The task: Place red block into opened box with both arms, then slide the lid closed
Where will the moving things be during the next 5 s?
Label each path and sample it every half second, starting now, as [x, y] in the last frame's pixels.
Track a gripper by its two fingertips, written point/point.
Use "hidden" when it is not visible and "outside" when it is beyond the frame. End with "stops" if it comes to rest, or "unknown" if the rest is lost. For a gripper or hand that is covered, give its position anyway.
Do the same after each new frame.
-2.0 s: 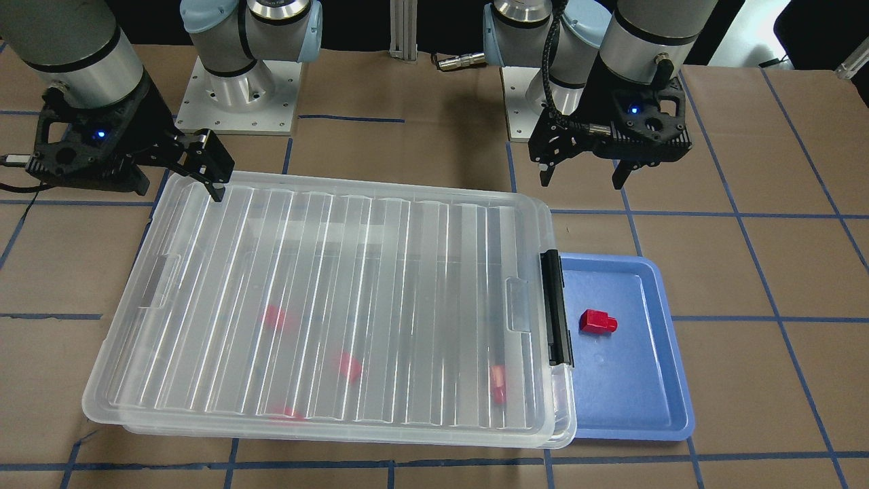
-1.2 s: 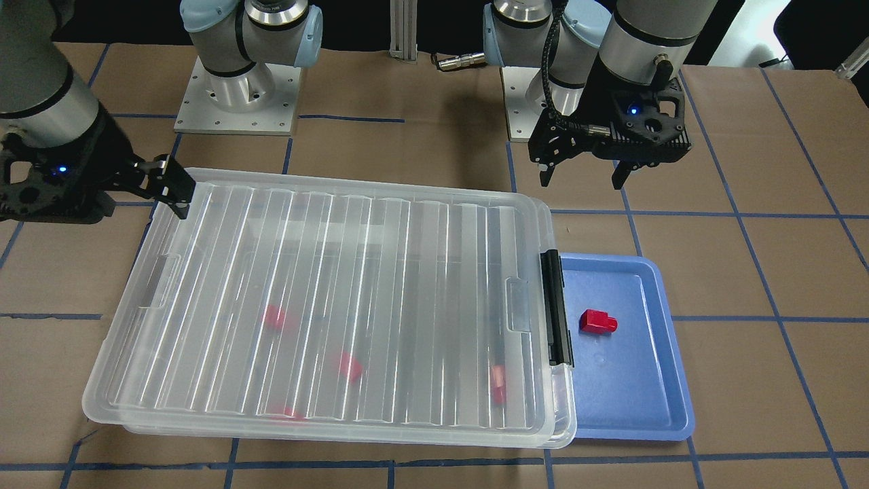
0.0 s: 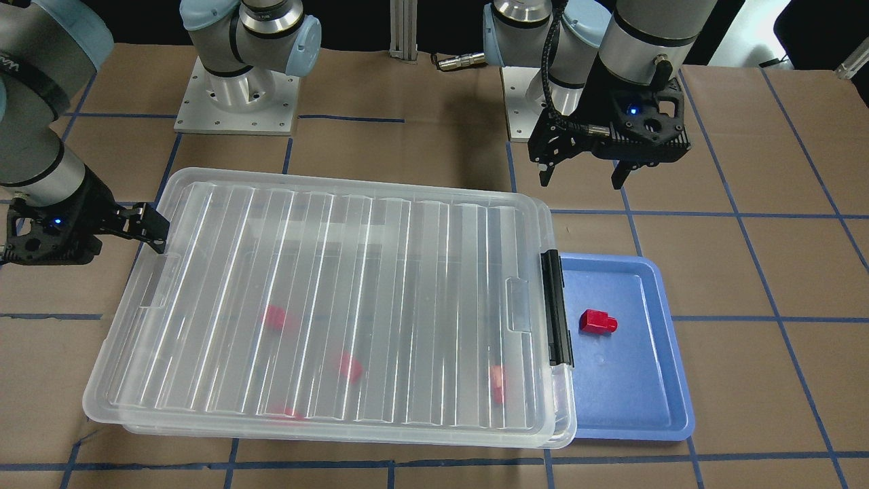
clear plastic lid: [333, 304] [304, 303] [272, 301] [247, 301] [227, 301] [207, 302] stops
red block: [597, 322] [597, 322] [597, 322] [597, 322] [597, 322] [597, 322] [597, 322] [597, 322] [599, 320] [605, 312] [611, 303]
robot's left gripper: [610, 186]/[545, 183] [610, 186]/[545, 183] [614, 191]/[547, 180] [616, 212]/[558, 179] [605, 235]/[570, 186] [626, 268]/[610, 215] [634, 311]/[620, 260] [612, 337]/[603, 288] [596, 342]/[590, 295] [591, 339]/[586, 301] [595, 331]/[593, 313]
robot's right gripper: [160, 248]/[101, 249] [132, 250]/[70, 251] [101, 246]/[39, 247] [58, 249]/outside [24, 256]/outside outside outside outside [109, 181]/[30, 168] [222, 174]/[149, 163] [237, 171]/[166, 166]

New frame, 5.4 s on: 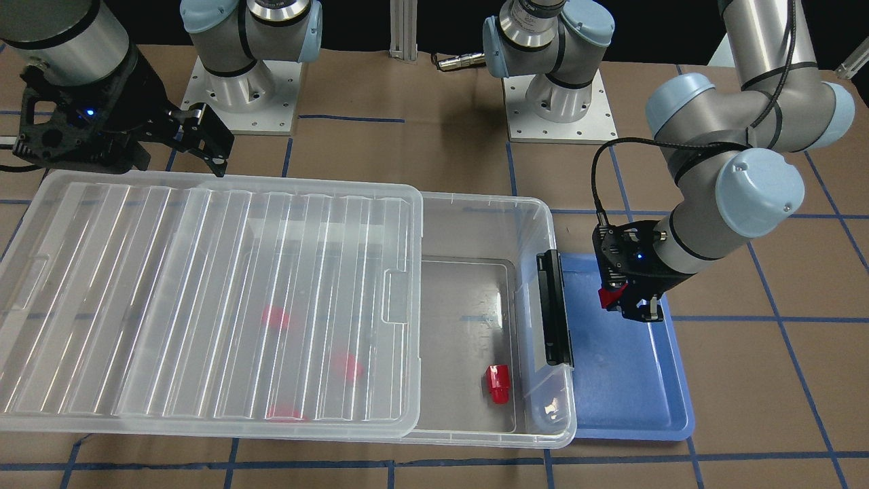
red block: [616, 295] [567, 265] [531, 268] [504, 289] [476, 311] [474, 317] stops
robot's left gripper: [609, 308]/[605, 288] [577, 277]/[571, 256] [504, 276]/[498, 256] [481, 301]/[477, 282] [469, 321]/[466, 303] [466, 328]/[463, 308] [473, 329]/[466, 286] [500, 272]/[480, 219] [548, 223]/[498, 180] [582, 211]/[514, 198] [609, 196]/[541, 192]
robot's right gripper: [220, 170]/[150, 164] [214, 169]/[143, 161] [214, 169]/[142, 162] [214, 169]/[143, 161] [214, 169]/[142, 161] [170, 173]/[97, 162] [25, 176]/outside outside outside outside [18, 252]/outside

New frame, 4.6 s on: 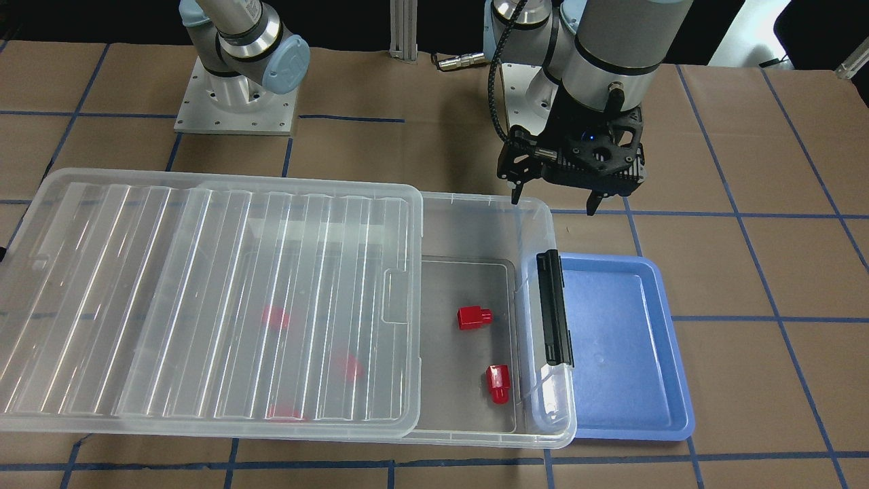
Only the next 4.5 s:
clear plastic lid: [205, 302] [217, 303] [242, 303] [274, 304] [306, 305] [326, 306] stops
robot's left gripper: [587, 211]/[519, 201] [613, 191]/[545, 187] [620, 184]/[551, 179] [620, 185]/[552, 179] [620, 185]/[552, 180] [621, 185]/[552, 179] [625, 186]/[556, 181] stops
robot's right gripper: outside [22, 251]/outside [45, 254]/outside [73, 260]/[16, 262] [106, 258]/[49, 261] [130, 259]/[72, 262] [127, 257]/[67, 261] [128, 232]/[61, 231] [206, 204]/[138, 197] [231, 178]/[164, 169]

